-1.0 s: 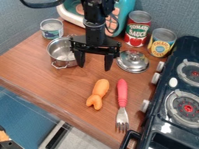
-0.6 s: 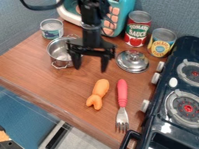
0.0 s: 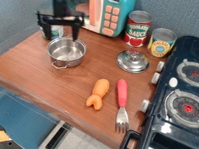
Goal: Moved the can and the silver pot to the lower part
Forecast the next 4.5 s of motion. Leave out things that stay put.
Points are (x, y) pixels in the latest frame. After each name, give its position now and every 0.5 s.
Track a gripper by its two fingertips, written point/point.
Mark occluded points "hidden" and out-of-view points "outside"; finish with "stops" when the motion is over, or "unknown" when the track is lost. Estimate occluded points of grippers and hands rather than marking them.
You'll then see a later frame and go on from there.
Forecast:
small tuna can: (52, 29) (52, 29) (52, 29) (52, 29) (52, 29) (51, 30) (54, 35) (53, 48) (48, 62) (44, 76)
silver pot: (66, 52) (66, 52) (66, 52) (66, 52) (66, 52) (66, 52) (68, 54) (73, 59) (77, 64) (82, 68)
black robot gripper: (49, 39)/(75, 40) (32, 25)/(55, 24) (31, 17)/(52, 16) (34, 17)/(54, 16) (38, 20)/(57, 19) (41, 22)/(59, 22) (44, 28)/(63, 28) (43, 42)/(64, 43) (38, 55)/(61, 56) (34, 67)/(58, 69)

